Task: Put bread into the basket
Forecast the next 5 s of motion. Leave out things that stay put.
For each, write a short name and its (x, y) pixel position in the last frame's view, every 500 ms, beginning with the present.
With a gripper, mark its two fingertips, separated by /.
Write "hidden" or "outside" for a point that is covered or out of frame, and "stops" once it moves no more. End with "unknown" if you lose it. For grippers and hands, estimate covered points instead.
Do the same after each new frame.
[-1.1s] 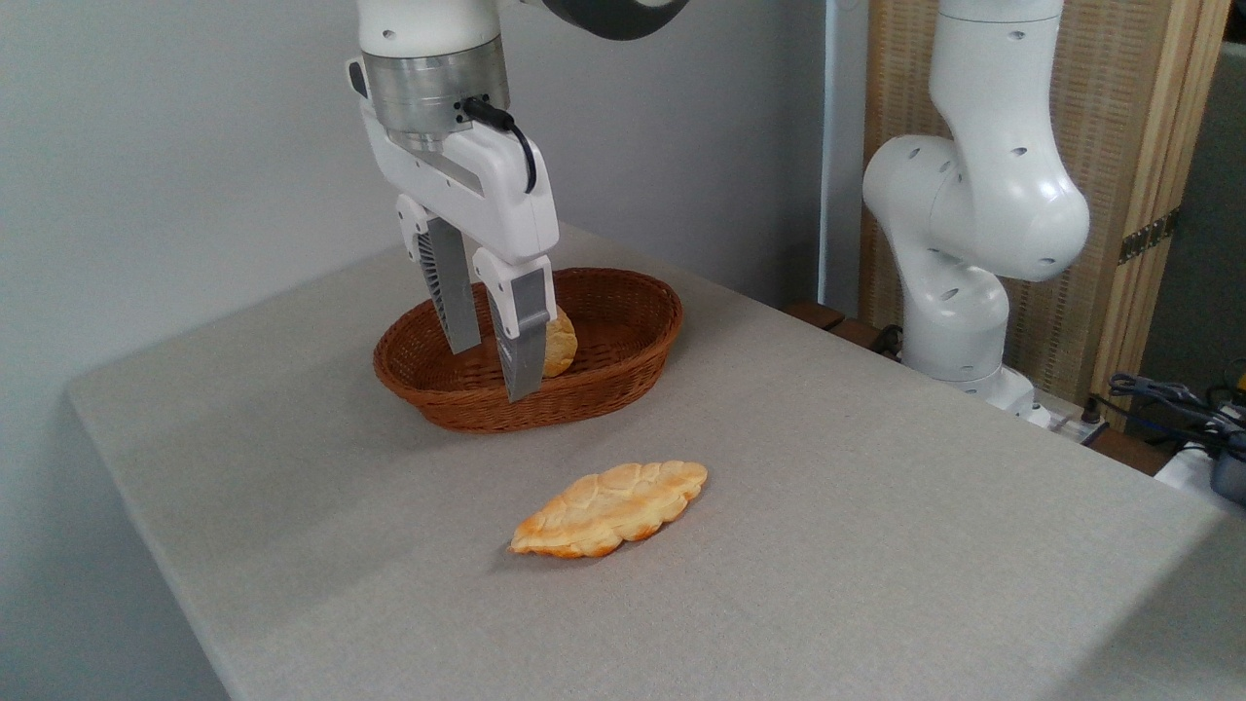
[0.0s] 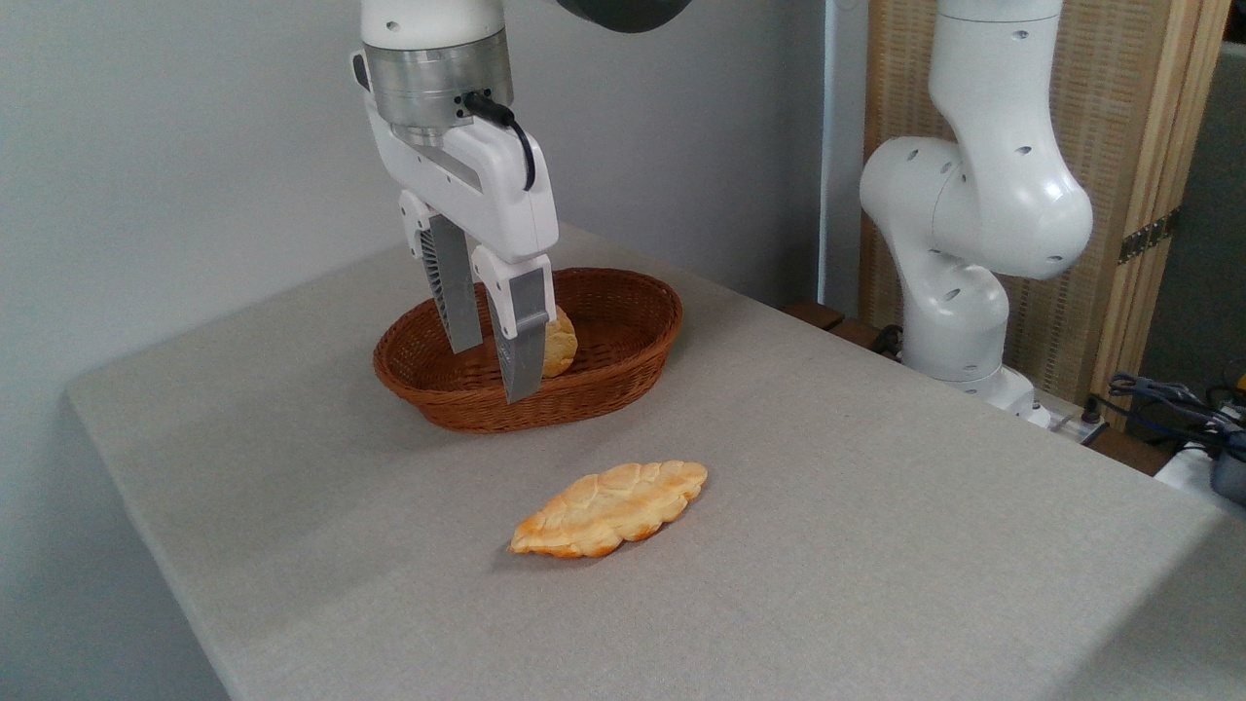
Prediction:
leaf-shaped golden bread: (609, 508) (609, 508) (609, 508) (609, 508) (609, 508) (609, 506) (597, 499) (585, 492) (553, 450) (532, 339) (533, 306)
robot gripper: (522, 399)/(465, 350) (524, 399)/(467, 350) (568, 440)/(510, 391) (613, 506)/(559, 456) (625, 534)/(574, 483) (631, 543)/(580, 493) (615, 527)/(570, 484) (598, 511)/(561, 475) (563, 461)/(532, 428) (537, 350)/(516, 323) (541, 323)/(520, 296)

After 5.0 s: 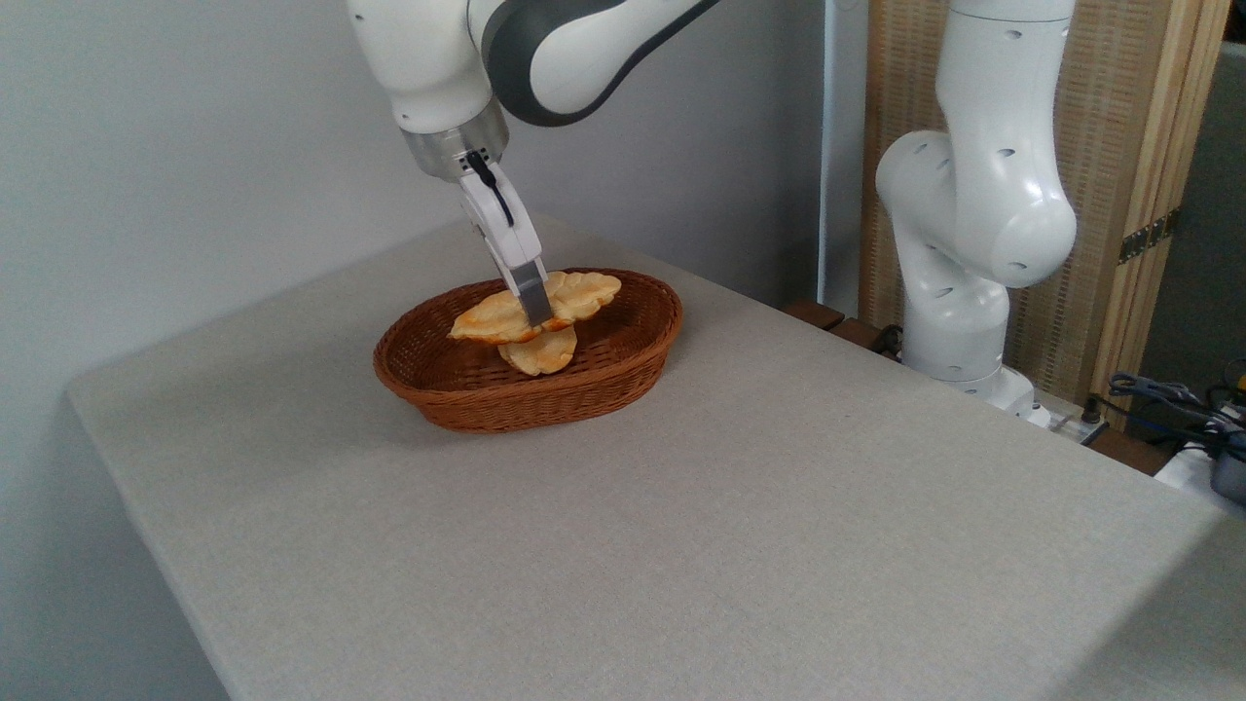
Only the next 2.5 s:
leaf-shaped golden bread: (533, 306) (532, 296) (547, 317) (546, 360) (550, 375) (553, 374)
robot gripper: (541, 323)/(520, 296) (540, 312)/(520, 288) (541, 316)/(512, 280) (523, 315)/(482, 269) (512, 337)/(465, 289) (520, 376)/(469, 329)

